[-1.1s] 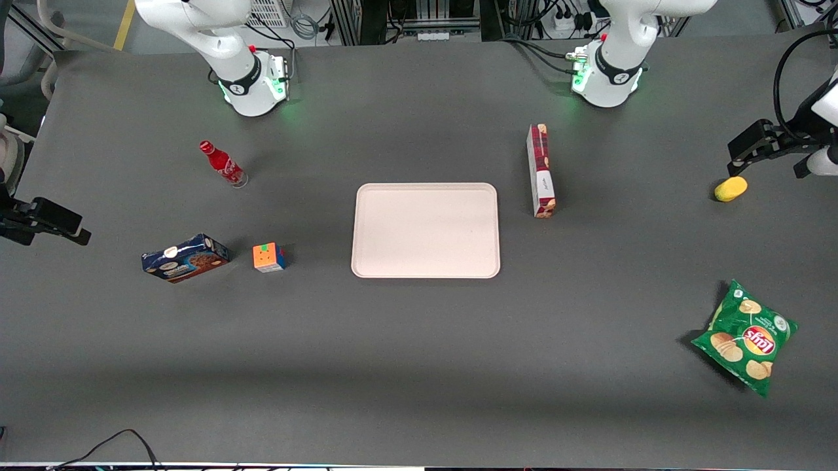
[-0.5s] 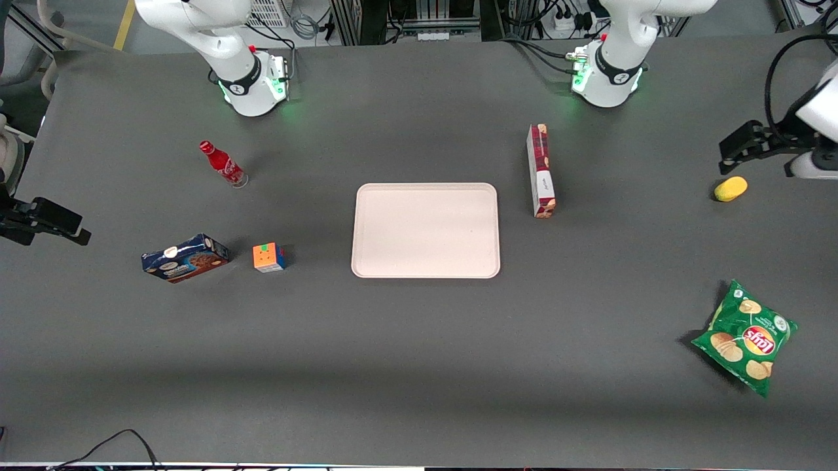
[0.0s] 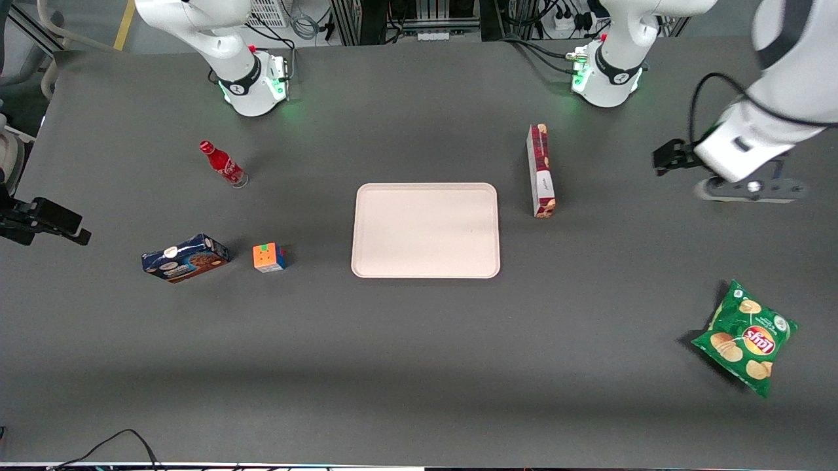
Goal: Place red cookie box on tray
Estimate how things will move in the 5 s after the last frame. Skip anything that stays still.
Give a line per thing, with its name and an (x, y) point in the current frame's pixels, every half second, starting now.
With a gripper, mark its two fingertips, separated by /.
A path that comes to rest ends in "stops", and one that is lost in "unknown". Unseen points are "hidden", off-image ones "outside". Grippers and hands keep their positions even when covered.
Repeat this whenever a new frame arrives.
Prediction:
red cookie box: (541, 170) (541, 170) (541, 170) (541, 170) (541, 170) (541, 170) (539, 170) (534, 174) (528, 179) (522, 185) (485, 198)
gripper: (660, 171)/(712, 172) (598, 176)/(642, 175) (546, 169)/(585, 168) (531, 166)/(566, 165) (529, 170)/(563, 170) (521, 168)/(553, 166) (530, 169)/(543, 169) (534, 173)/(538, 173) (543, 173)/(548, 173) (528, 170)/(534, 170) (479, 188)/(484, 189)

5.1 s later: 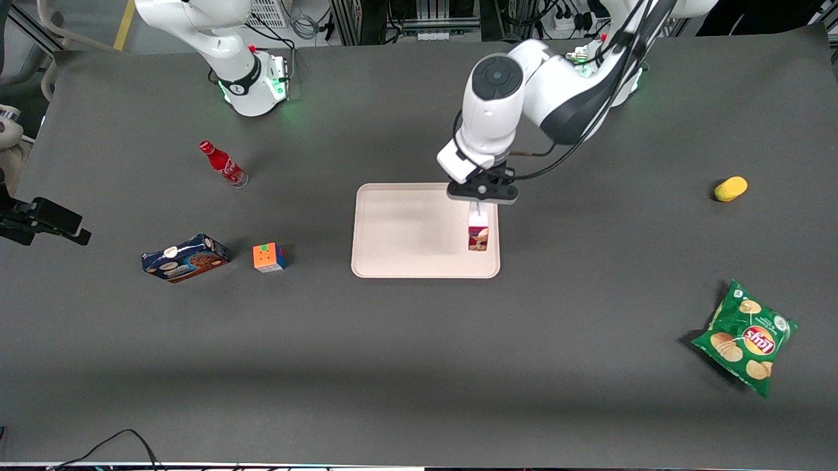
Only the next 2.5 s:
red cookie box: (478, 200) (474, 214) (479, 219) stops
gripper: (476, 193)/(481, 193) (474, 210)/(479, 210) (477, 218)/(481, 218) (472, 220)/(488, 220) (478, 233)/(515, 232) (564, 239)/(609, 237)

